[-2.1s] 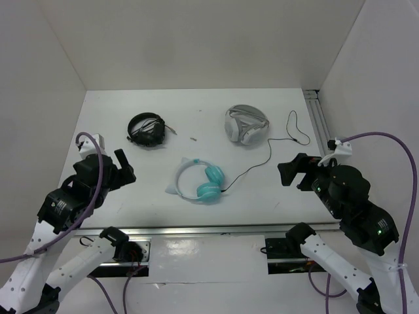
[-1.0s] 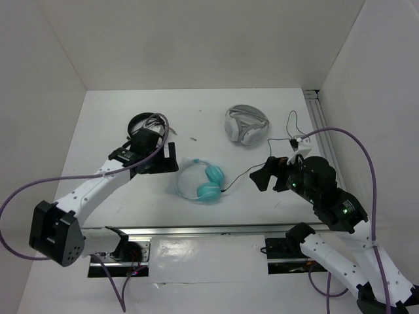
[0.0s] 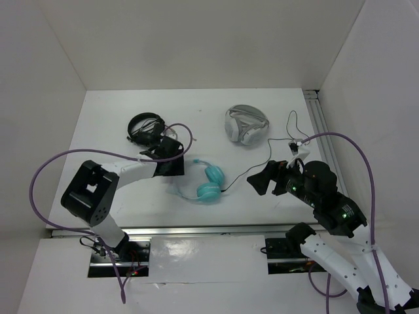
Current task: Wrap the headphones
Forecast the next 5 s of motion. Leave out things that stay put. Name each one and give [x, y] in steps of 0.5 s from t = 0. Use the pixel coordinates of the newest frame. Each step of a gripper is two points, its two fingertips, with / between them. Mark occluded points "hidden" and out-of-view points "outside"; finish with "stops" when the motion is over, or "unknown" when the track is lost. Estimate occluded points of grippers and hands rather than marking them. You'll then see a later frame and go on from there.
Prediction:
teal cat-ear headphones with black cable: [198, 181] [199, 177] [201, 168] [179, 142] [172, 144] [170, 145] [170, 146] [170, 146] [171, 146] [172, 148] [173, 149]
robot's left gripper: [167, 173]/[182, 172] [177, 176]/[179, 176] [172, 170]/[175, 170] [138, 135]/[142, 135] [132, 140]/[137, 141] [130, 140]/[134, 140] [129, 140]/[134, 140] [130, 139]/[135, 139] [131, 140]/[135, 141] [132, 141]/[136, 141] [134, 142]/[138, 143]
robot's right gripper: [248, 177]/[267, 174] [250, 176]/[268, 173] [248, 171]/[266, 165] [234, 166]/[250, 153] [220, 162]/[235, 150] [226, 160]/[242, 149] [225, 171]/[239, 158] [222, 175]/[229, 169] [219, 167]/[229, 159] [217, 166]/[224, 160] [221, 157]/[221, 157]

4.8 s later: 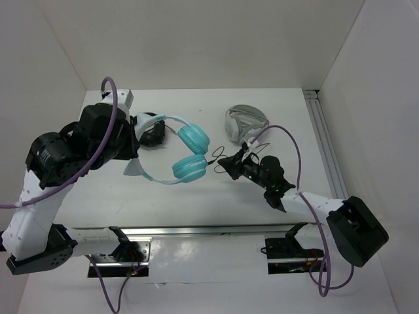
teal cat-ear headphones with black cable: [174, 150] [172, 148] [175, 157] [197, 190] [205, 205] [199, 203] [195, 200] [201, 200] [202, 182] [186, 150] [168, 131]
robot's left gripper: [134, 143]/[138, 143] [136, 140]/[141, 141] [141, 145]/[145, 146] [177, 169]/[180, 172] [187, 178]/[189, 181] [181, 174]/[183, 177] [177, 172]/[179, 175] [180, 172]/[183, 175] [170, 161]/[174, 163] [149, 145]/[153, 145] [145, 134]/[149, 133]
robot's right gripper: [219, 160]/[219, 160] [228, 160]/[228, 160] [234, 155]/[234, 155] [227, 150]/[227, 150] [216, 159]/[216, 159] [213, 161]/[213, 161] [205, 165]/[206, 163] [190, 164]/[196, 154] [183, 171]/[189, 160] [179, 179]/[184, 170] [184, 190]/[184, 190]

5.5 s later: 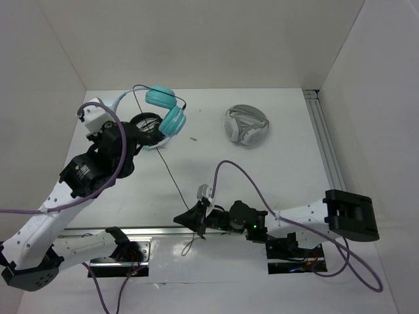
teal cat-ear headphones with black cable: [149, 115] [176, 152] [194, 198] [194, 199] [192, 197] [190, 193] [188, 189] [190, 187] [194, 185] [195, 179] [194, 175]
robot's left gripper: [114, 129]/[118, 127] [145, 147]/[149, 147] [169, 178]/[172, 180] [170, 183]/[173, 185] [169, 173]/[172, 175] [163, 171]/[166, 173] [159, 172]/[163, 173] [160, 170]/[164, 172] [166, 166]/[169, 168] [163, 161]/[167, 162] [161, 158]/[164, 160]
robot's right gripper: [174, 218]/[174, 218] [184, 184]/[184, 184] [208, 156]/[208, 156] [225, 136]/[225, 136] [203, 156]/[203, 156] [191, 160]/[191, 160] [204, 150]/[204, 150] [201, 151]/[201, 151] [191, 154]/[193, 152] [189, 159]/[192, 157] [189, 169]/[191, 167]

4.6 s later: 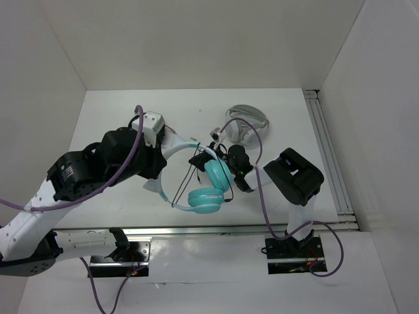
teal cat-ear headphones with black cable: [194, 178] [194, 175] [193, 175] [194, 175] [198, 174] [198, 172] [198, 168] [189, 145] [177, 128] [179, 136] [179, 152]
robot's left gripper: [163, 160]/[166, 162] [161, 158]/[164, 160] [160, 159]/[164, 161] [161, 160]/[165, 162] [164, 160]/[168, 161] [166, 160]/[170, 161] [164, 157]/[168, 158] [153, 141]/[157, 141] [142, 131]/[146, 130] [144, 138]/[147, 137] [147, 151]/[151, 151]
robot's right gripper: [189, 160]/[191, 158] [189, 169]/[191, 167] [189, 168]/[193, 165] [186, 168]/[190, 165] [185, 169]/[189, 167] [184, 165]/[185, 165] [191, 169]/[191, 168] [197, 187]/[197, 187] [182, 188]/[182, 188] [186, 196]/[202, 181] [174, 176]/[189, 165]

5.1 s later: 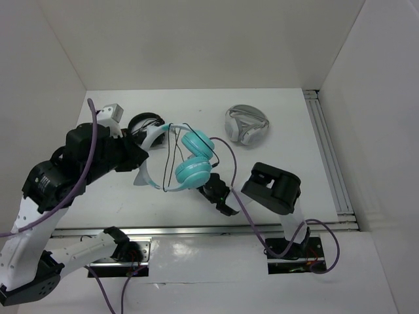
teal cat-ear headphones with black cable: [179, 156] [177, 153] [178, 155] [177, 154] [178, 155] [177, 152] [171, 140] [173, 156] [189, 185] [195, 201] [192, 198]
robot's left gripper: [144, 154]/[147, 153] [142, 150]/[145, 150] [143, 152]/[146, 152] [142, 151]/[146, 151] [142, 151]/[146, 151] [141, 151]/[144, 151] [137, 140]/[141, 139] [137, 152]/[141, 151] [162, 174]/[165, 175] [172, 186]/[175, 188] [167, 183]/[171, 185]
robot's right gripper: [180, 168]/[180, 168] [178, 184]/[178, 183] [179, 192]/[182, 188] [179, 193]/[182, 188] [183, 191]/[184, 189] [187, 192]/[187, 191] [178, 212]/[178, 211] [176, 196]/[177, 195] [195, 176]/[196, 174] [203, 169]/[204, 168] [207, 169]/[207, 168]

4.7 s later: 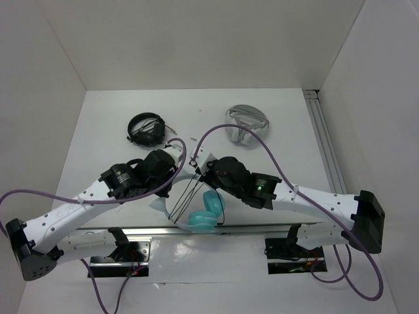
teal cat-ear headphones with black cable: [192, 201] [192, 196] [190, 199] [188, 202] [189, 201] [224, 191] [254, 184] [257, 183] stops
robot's left gripper: [168, 186]/[171, 188] [167, 183]/[170, 184] [166, 181]/[169, 183] [161, 187]/[165, 189] [163, 186]/[166, 187] [195, 178]/[198, 179] [230, 174]/[233, 175] [220, 175]/[240, 179] [192, 163]/[214, 164] [114, 176]/[138, 172] [95, 195]/[118, 192]
robot's right gripper: [202, 169]/[203, 168] [205, 168]/[207, 166] [206, 167]/[210, 162] [211, 162]/[219, 153] [220, 149]/[243, 138] [260, 131]/[286, 134] [266, 141]/[292, 143] [265, 148]/[289, 147] [264, 147]/[290, 146] [320, 158]/[345, 160] [336, 175]/[362, 176]

